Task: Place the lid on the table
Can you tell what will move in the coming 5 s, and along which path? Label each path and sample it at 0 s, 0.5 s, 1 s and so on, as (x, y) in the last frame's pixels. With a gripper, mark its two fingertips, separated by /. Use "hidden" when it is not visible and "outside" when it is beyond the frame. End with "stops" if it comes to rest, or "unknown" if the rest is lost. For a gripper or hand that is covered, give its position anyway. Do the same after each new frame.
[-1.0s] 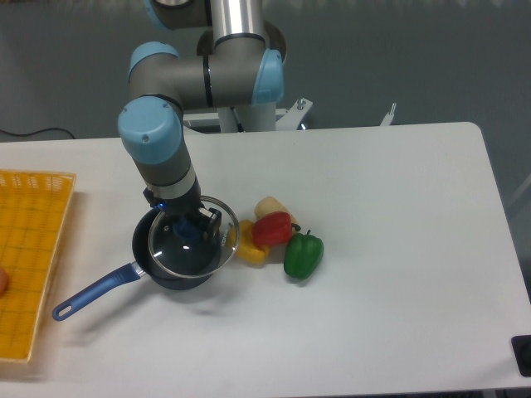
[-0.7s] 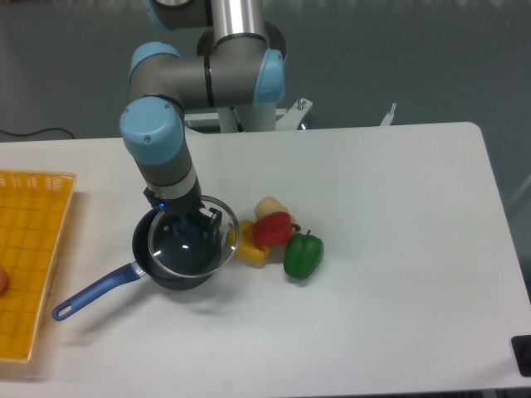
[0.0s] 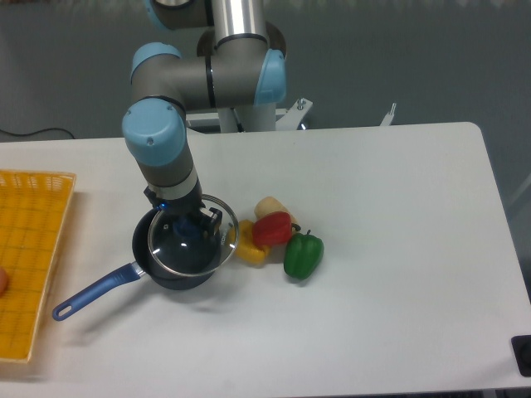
glass lid with blue knob: (193, 235) (199, 235) (227, 236) (276, 225) (333, 214) (365, 216) (374, 218) (368, 222) (365, 223) stops
gripper: (202, 232)/(182, 223) (206, 232)/(186, 223) (234, 233)/(212, 224) (286, 222)/(265, 212) (350, 207)/(330, 195) (383, 215)/(363, 203) (388, 215)/(369, 204) (381, 221)/(362, 210) (377, 222)/(358, 210) (377, 223)/(357, 210) (374, 225)/(354, 211)

